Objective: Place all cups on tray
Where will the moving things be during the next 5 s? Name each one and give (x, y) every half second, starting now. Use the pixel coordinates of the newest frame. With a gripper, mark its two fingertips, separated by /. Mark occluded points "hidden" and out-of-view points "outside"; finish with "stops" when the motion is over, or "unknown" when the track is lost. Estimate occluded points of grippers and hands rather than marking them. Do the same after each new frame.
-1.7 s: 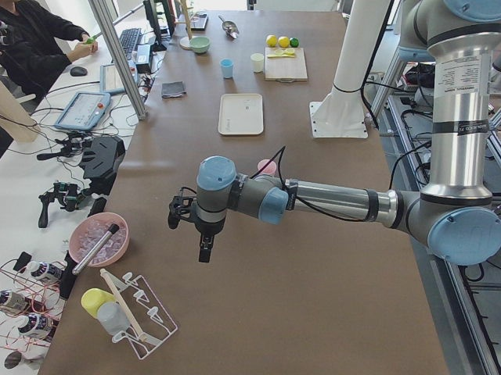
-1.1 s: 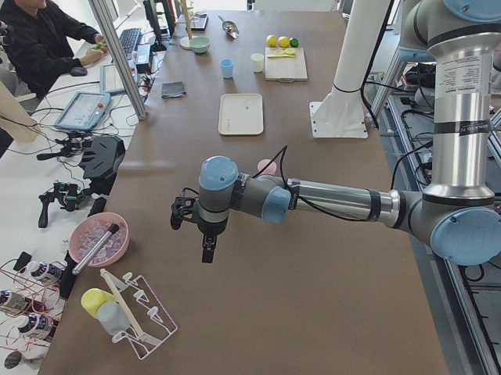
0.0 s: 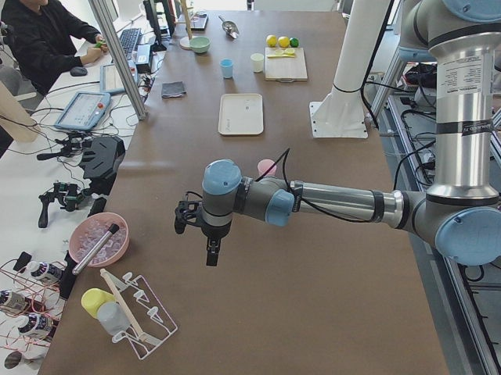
robot's left gripper: (211, 263)/(214, 236) (210, 261)/(213, 235) (209, 259)/(212, 233) (201, 247)/(207, 221) (195, 236)/(204, 212) (196, 227)/(201, 203) (198, 222)/(203, 198) (218, 197)/(220, 175) (236, 184)/(237, 164) (241, 182)/(242, 163) (250, 180)/(252, 161)
robot's right gripper: (251, 9)/(253, 3) (251, 9)/(253, 3) (250, 9)/(252, 3) (247, 7)/(249, 2) (247, 12)/(247, 7) (241, 29)/(242, 24) (245, 49)/(246, 44) (252, 56)/(252, 50) (257, 57)/(256, 52) (260, 61)/(260, 58) (258, 58)/(258, 58)

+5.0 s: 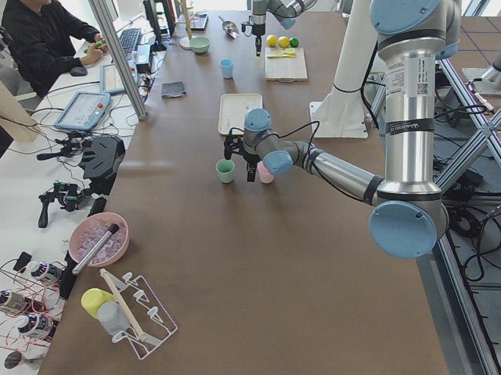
pink cup: (267, 171) (267, 171) (267, 171) (262, 159) (258, 145) (253, 123) (251, 112) (253, 111) (254, 109) (252, 114) (251, 115)
cream cup: (258, 63) (253, 55) (249, 48) (250, 54) (250, 62) (248, 78) (246, 85) (244, 86) (242, 87) (247, 96) (248, 98)
robot's left gripper: (250, 180)/(252, 161) (263, 179)/(264, 162) (262, 185)/(264, 171) (263, 174)/(263, 173) (257, 150)/(257, 150) (250, 123)/(250, 123) (258, 115)/(258, 115) (260, 110)/(259, 109) (256, 116)/(256, 115) (253, 120)/(253, 119) (251, 124)/(250, 119)
robot's right gripper: (258, 58)/(258, 58) (254, 51)/(254, 51) (250, 47)/(250, 47) (248, 49)/(248, 49) (252, 60)/(252, 60) (250, 78)/(250, 78) (248, 89)/(248, 89) (248, 94)/(248, 94) (242, 87)/(243, 82) (231, 68)/(233, 62) (224, 52)/(226, 46)

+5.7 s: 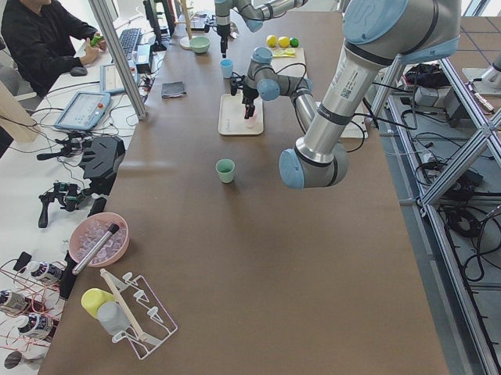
green cup: (225, 170) (225, 170) (225, 170) (225, 170) (225, 170) (225, 170) (225, 170) (225, 170) (225, 170) (225, 156) (227, 137)
blue cup: (227, 68) hidden hidden (221, 64) (221, 68) (222, 74) (224, 80) (226, 86) (228, 93) hidden hidden
robot's left gripper: (246, 119)/(244, 105) (235, 111)/(234, 96) (218, 126)/(221, 111) (209, 149)/(215, 135) (208, 176)/(214, 160) (213, 173)/(217, 157) (216, 177)/(220, 161) (218, 182)/(222, 166) (221, 177)/(222, 173) (222, 165)/(222, 165) (222, 133)/(222, 133)
robot's right gripper: (225, 58)/(226, 50) (229, 67)/(229, 59) (226, 66)/(226, 64) (222, 61)/(222, 60) (223, 65)/(223, 65) (225, 73)/(225, 73) (224, 76)/(224, 76) (228, 83)/(228, 83) (230, 89)/(230, 89) (228, 92)/(228, 90) (221, 81)/(223, 73)

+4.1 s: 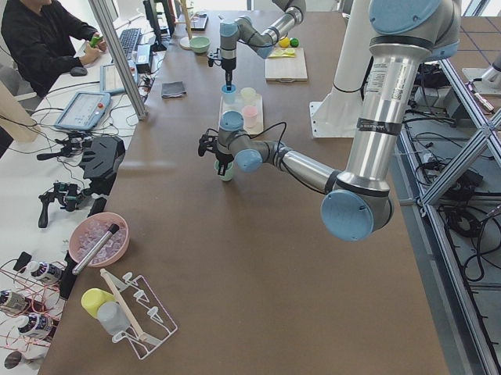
green cup: (225, 170) (226, 151) (227, 132) (228, 116) (233, 116) stops
robot's left gripper: (222, 174)/(222, 173) (221, 157)/(221, 157) (224, 127)/(224, 127) (228, 119)/(228, 118) (231, 118)/(231, 117) (218, 119)/(218, 104) (191, 143)/(195, 126) (169, 201)/(174, 180) (175, 247)/(181, 222) (182, 259)/(188, 231) (186, 263)/(191, 234)
robot's right gripper: (229, 90)/(229, 90) (227, 91)/(227, 86) (219, 76)/(221, 69) (216, 64)/(218, 57) (218, 59)/(219, 52) (219, 49)/(220, 42) (216, 41)/(217, 34) (218, 37)/(220, 30) (223, 32)/(224, 24) (235, 22)/(237, 16) (240, 17)/(243, 12)

